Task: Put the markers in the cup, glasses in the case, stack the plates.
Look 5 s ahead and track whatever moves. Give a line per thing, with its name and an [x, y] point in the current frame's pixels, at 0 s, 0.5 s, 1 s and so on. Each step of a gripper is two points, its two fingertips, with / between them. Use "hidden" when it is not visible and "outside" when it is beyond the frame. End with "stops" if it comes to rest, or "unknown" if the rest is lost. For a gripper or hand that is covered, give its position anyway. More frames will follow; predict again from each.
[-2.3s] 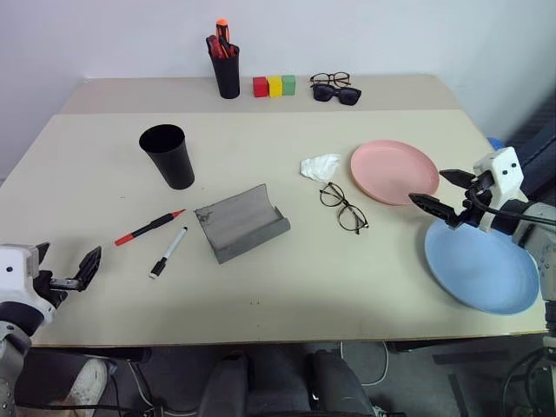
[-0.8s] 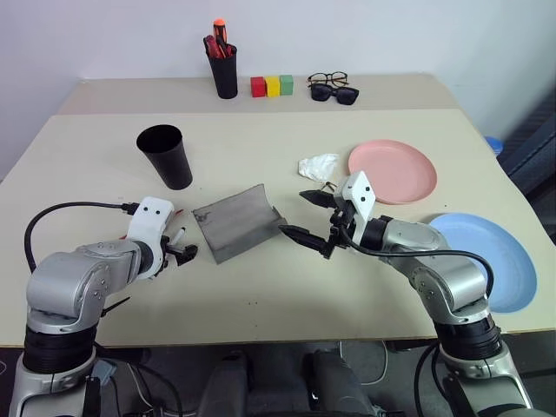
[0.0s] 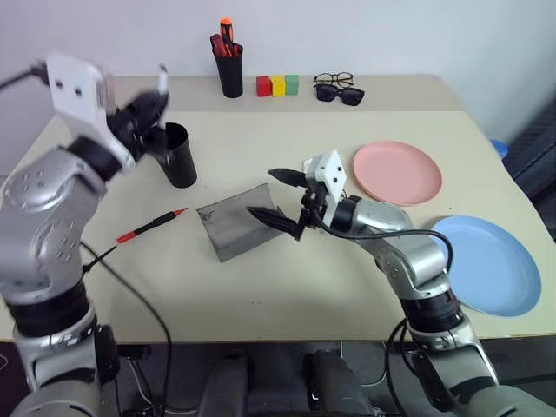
white marker with black cap: [162, 108] [143, 98] [159, 139] [161, 151] [161, 151] [161, 151] [161, 151] hidden hidden hidden hidden
red and black marker: [148, 227] [148, 227] [148, 227] [144, 227] [142, 232] [145, 151] [144, 89] [149, 136] [146, 144] [144, 150] [144, 150]
left gripper: [159, 92]/[167, 94] [138, 81]/[146, 81] [116, 82]/[139, 83] [116, 147]/[150, 157] [147, 208]/[166, 217] [150, 123]/[160, 127] [139, 59]/[149, 60] [135, 111]/[161, 116] [190, 178]/[212, 197] [236, 234]/[251, 259] [238, 248]/[243, 254]
right gripper: [247, 208]/[268, 171] [219, 170]/[247, 135] [210, 172]/[240, 137] [218, 181]/[245, 145] [227, 188]/[252, 150] [226, 175]/[253, 139] [218, 156]/[248, 120] [222, 155]/[253, 119] [256, 179]/[282, 142] [284, 200]/[305, 162] [288, 204]/[308, 166]

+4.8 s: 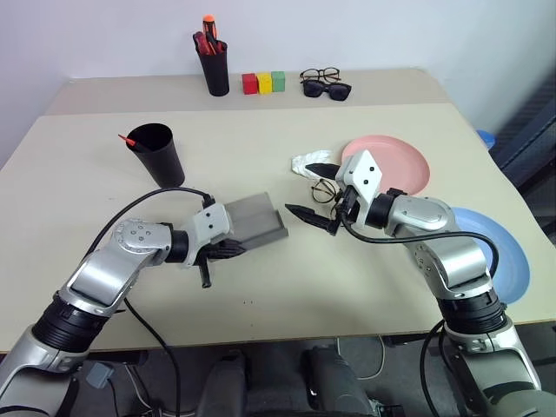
round thin-framed glasses: [335, 204] [335, 204] [335, 204] [339, 204] [344, 200] [349, 195] [349, 196] [348, 198] [348, 198] [345, 197] [259, 190]
left gripper: [241, 243]/[247, 250] [231, 244]/[237, 251] [211, 202]/[224, 218] [195, 208]/[212, 222] [192, 203]/[210, 216] [193, 200]/[211, 213] [192, 202]/[211, 215] [188, 212]/[206, 225] [190, 214]/[207, 226] [182, 210]/[200, 223] [142, 216]/[162, 227]
right gripper: [285, 205]/[305, 167] [298, 205]/[319, 169] [332, 211]/[357, 186] [330, 205]/[346, 186] [338, 201]/[348, 189] [342, 199]/[350, 190] [340, 202]/[351, 188] [338, 204]/[350, 187] [345, 199]/[350, 193] [343, 198]/[347, 191] [259, 184]/[263, 179]

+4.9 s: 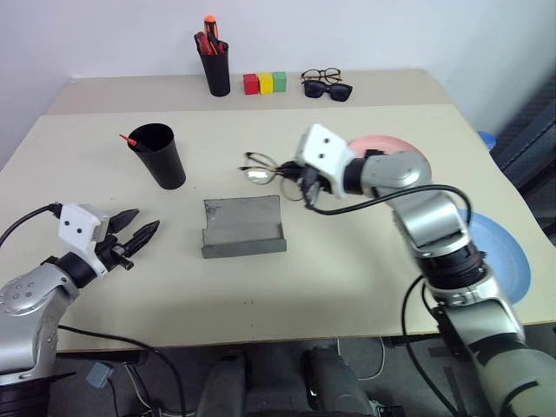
gray glasses case: [245, 227] [247, 228] [253, 230] [256, 230] [253, 235] [256, 252] stops
round thin-framed glasses: [276, 176] [237, 223] [255, 233] [258, 233] [254, 235] hidden hidden hidden hidden hidden hidden
pink plate: [389, 169] [389, 169] [389, 169] [389, 169] [389, 169] [389, 169] [389, 169] [403, 174] [434, 207] [464, 239] [482, 259]
left gripper: [140, 210]/[160, 222] [147, 226]/[166, 238] [161, 210]/[175, 219] [198, 184]/[201, 187] [228, 202]/[231, 205] [228, 233]/[232, 237] [222, 218]/[225, 222] [219, 206]/[222, 209] [220, 204]/[222, 207] [220, 202]/[223, 205] [214, 203]/[216, 207]
right gripper: [276, 172]/[280, 167] [236, 217]/[240, 212] [256, 227]/[260, 213] [265, 222]/[272, 190] [292, 220]/[303, 190] [303, 210]/[314, 185] [332, 199]/[341, 183] [350, 191]/[357, 183] [334, 188]/[348, 176] [317, 184]/[338, 168] [304, 179]/[325, 161]

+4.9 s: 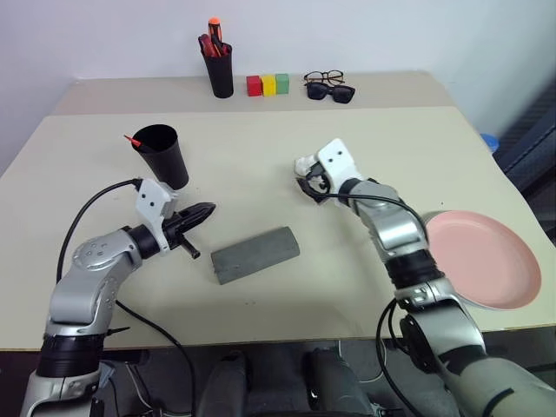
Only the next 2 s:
crumpled white tissue: [315, 165] [344, 164] [391, 174] [465, 250] [467, 255]
left gripper: [213, 203]/[215, 207] [216, 203]/[219, 206] [228, 202]/[230, 204] [234, 195]/[237, 199] [175, 202]/[177, 205]
right gripper: [296, 179]/[319, 161] [333, 178]/[349, 165] [388, 188]/[399, 178] [447, 244]/[462, 231] [387, 203]/[420, 177]

